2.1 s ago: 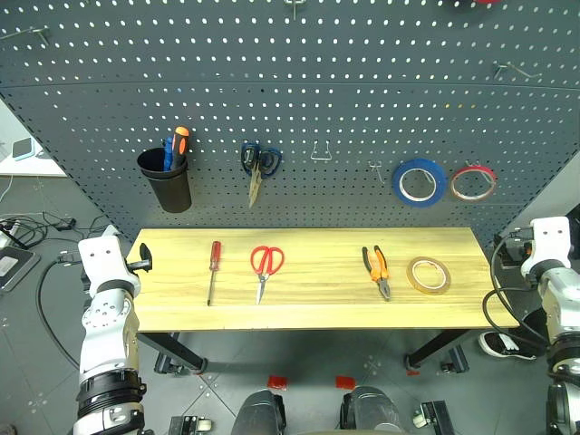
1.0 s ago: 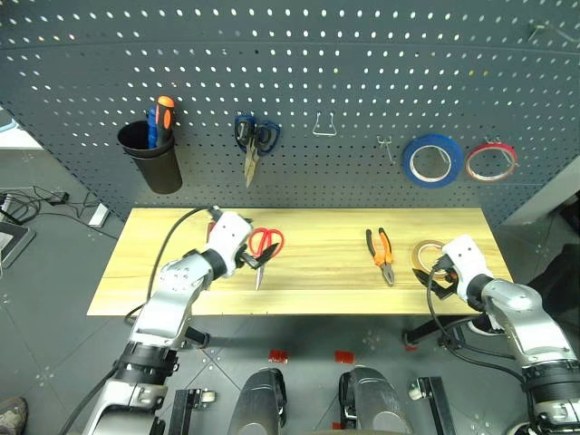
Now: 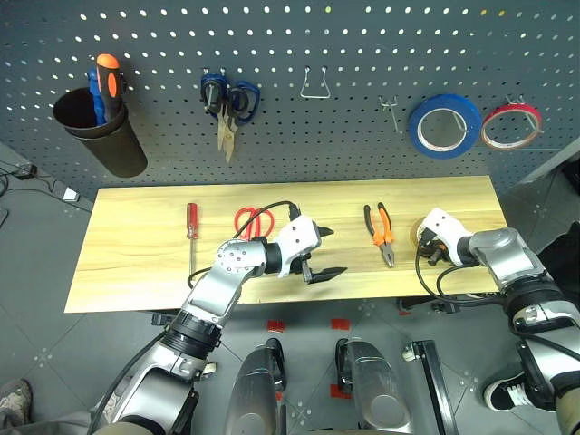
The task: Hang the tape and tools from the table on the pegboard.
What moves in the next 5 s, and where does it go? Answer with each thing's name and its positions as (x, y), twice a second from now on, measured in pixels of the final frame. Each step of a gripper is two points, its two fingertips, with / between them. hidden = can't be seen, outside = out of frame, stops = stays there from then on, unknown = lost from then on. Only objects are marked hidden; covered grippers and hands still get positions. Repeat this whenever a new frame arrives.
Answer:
yellow tape roll: (432, 237) (423, 206) (412, 167) (399, 135) (379, 135) (375, 134) (372, 132) (372, 131) (372, 129) (379, 127) (386, 128)
orange-handled pliers: (381, 233) (380, 232) (379, 232) (378, 231) (376, 231) (374, 230) (373, 227) (344, 148) (315, 68) (295, 14) (294, 21)
red-handled screwdriver: (192, 234) (192, 234) (190, 235) (188, 236) (188, 236) (185, 237) (184, 237) (182, 238) (179, 238) (181, 236) (185, 231)
left gripper: (348, 268)/(334, 232) (346, 247)/(327, 212) (341, 217)/(316, 185) (331, 196)/(300, 165) (302, 213)/(278, 182) (301, 228)/(283, 195) (303, 229)/(285, 197) (295, 207)/(270, 179) (288, 184)/(255, 162) (287, 166)/(248, 146) (291, 159)/(253, 137)
right gripper: (423, 253)/(435, 243) (412, 224)/(421, 217) (396, 188)/(404, 183) (379, 169)/(390, 161) (361, 217)/(387, 189) (361, 236)/(387, 227) (367, 232)/(381, 228) (337, 157)/(351, 153) (306, 83)/(322, 77) (287, 33)/(303, 26) (285, 39)/(303, 32)

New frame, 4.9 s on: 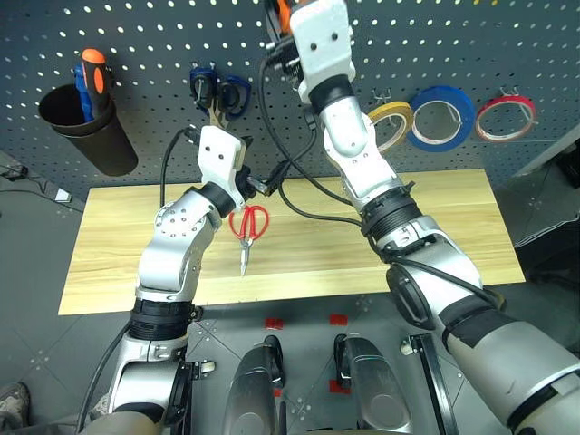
yellow tape roll: (385, 129) (387, 127) (391, 125) (391, 123) (401, 121) (399, 121) (394, 122) (397, 121) (392, 120) stops
orange-handled pliers: (292, 18) (304, 34) (314, 47) (318, 54) (323, 60) (323, 61) (323, 62) (320, 61) (313, 60) stops
red-handled scissors: (247, 232) (249, 230) (251, 229) (252, 229) (252, 229) (253, 229) (254, 231) (256, 215) (246, 176) (223, 144) (215, 128)
left gripper: (290, 159)/(252, 137) (296, 160)/(259, 138) (286, 184)/(248, 168) (272, 211)/(232, 200) (264, 241)/(225, 235) (262, 244)/(232, 240) (255, 245)/(241, 242) (251, 231)/(244, 230) (239, 196)/(231, 195) (217, 171)/(208, 169) (212, 153)/(204, 151)
right gripper: (284, 36)/(300, 30) (290, 53)/(317, 42) (291, 114)/(325, 93) (289, 190)/(317, 162) (285, 262)/(306, 227) (294, 268)/(313, 234) (304, 265)/(323, 233) (310, 244)/(335, 204) (314, 203)/(350, 153) (322, 182)/(362, 129) (311, 156)/(353, 97)

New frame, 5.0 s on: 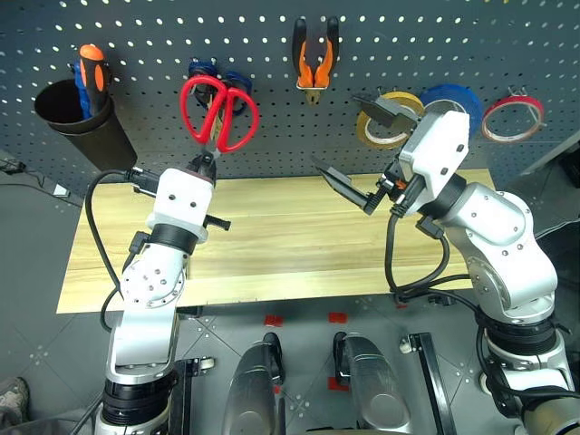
yellow tape roll: (390, 120) (382, 120) (378, 119) (372, 119) (378, 114) (387, 108) (378, 109) (381, 113) (384, 119) (381, 124) (379, 128)
orange-handled pliers: (314, 60) (312, 61) (313, 61) (305, 61) (303, 54) (304, 44) (304, 46) (306, 52) (310, 60) (309, 67) (308, 73)
red-handled scissors: (215, 128) (215, 129) (222, 125) (209, 124) (205, 118) (204, 111) (198, 111) (205, 113) (215, 115) (217, 119) (219, 122)
red-handled screwdriver: (185, 231) (185, 231) (185, 231) (181, 233) (179, 232) (176, 229) (179, 233) (173, 205) (144, 135) (115, 83) (86, 32)
left gripper: (212, 153)/(204, 151) (212, 156)/(204, 154) (222, 151)/(214, 150) (217, 222)/(179, 219) (197, 232)/(158, 229) (195, 220)/(160, 217) (186, 227)/(174, 225) (182, 199)/(171, 196) (157, 126)/(144, 122) (129, 66)/(112, 63) (101, 5)/(80, 4)
right gripper: (311, 156)/(353, 97) (310, 162)/(350, 103) (302, 163)/(341, 103) (293, 198)/(329, 158) (263, 212)/(296, 179) (246, 211)/(280, 176) (247, 214)/(277, 172) (247, 219)/(271, 167) (248, 213)/(271, 157) (243, 199)/(267, 145) (237, 186)/(264, 133)

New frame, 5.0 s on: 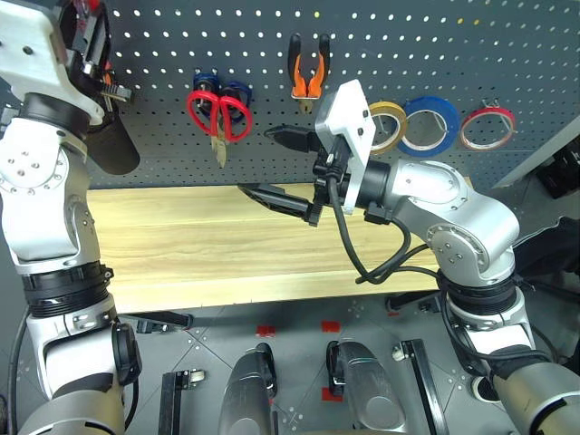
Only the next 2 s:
yellow tape roll: (379, 128) (374, 131) (372, 135) (367, 140) (365, 143)
orange-handled pliers: (308, 73) (309, 78) (311, 84) (306, 91) (305, 97)
red-handled scissors: (219, 122) (219, 126) (220, 129) (221, 134) (226, 140)
red-handled screwdriver: (86, 32) (60, 30) (56, 45) (69, 92) (82, 122)
left gripper: (101, 5)/(80, 4) (73, 10)/(54, 11) (66, 24)/(47, 25) (166, 87)/(126, 74) (228, 143)/(175, 126)
right gripper: (237, 186)/(264, 133) (226, 182)/(254, 128) (214, 177)/(243, 121) (245, 187)/(272, 138) (272, 203)/(298, 160)

